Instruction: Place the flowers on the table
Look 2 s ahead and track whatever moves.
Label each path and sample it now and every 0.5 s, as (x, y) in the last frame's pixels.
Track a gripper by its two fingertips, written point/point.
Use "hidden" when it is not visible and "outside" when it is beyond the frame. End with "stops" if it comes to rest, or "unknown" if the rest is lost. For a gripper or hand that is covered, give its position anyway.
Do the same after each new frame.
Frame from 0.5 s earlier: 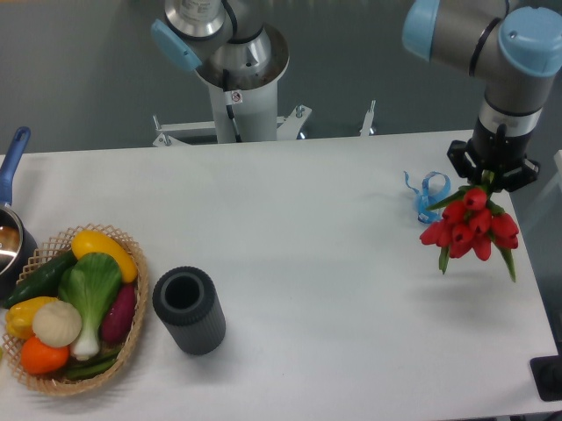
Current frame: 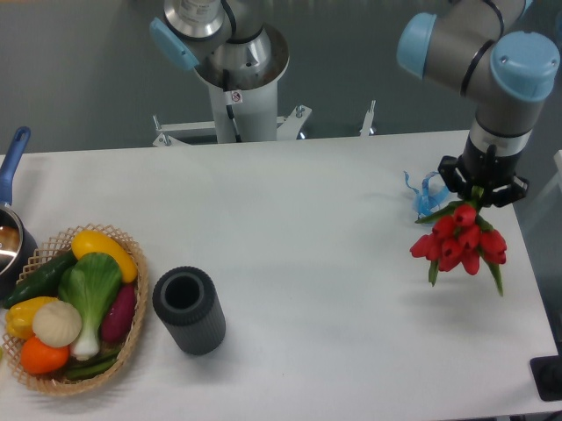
red tulip bouquet: (462, 236) (448, 251) (427, 274) (406, 311) (405, 326)
blue ribbon: (429, 197) (429, 197) (429, 197) (409, 207) (408, 225)
gripper: (472, 206)/(472, 206) (457, 223)/(457, 223) (442, 248)/(428, 242) (427, 282)/(401, 273) (449, 279)/(398, 262)

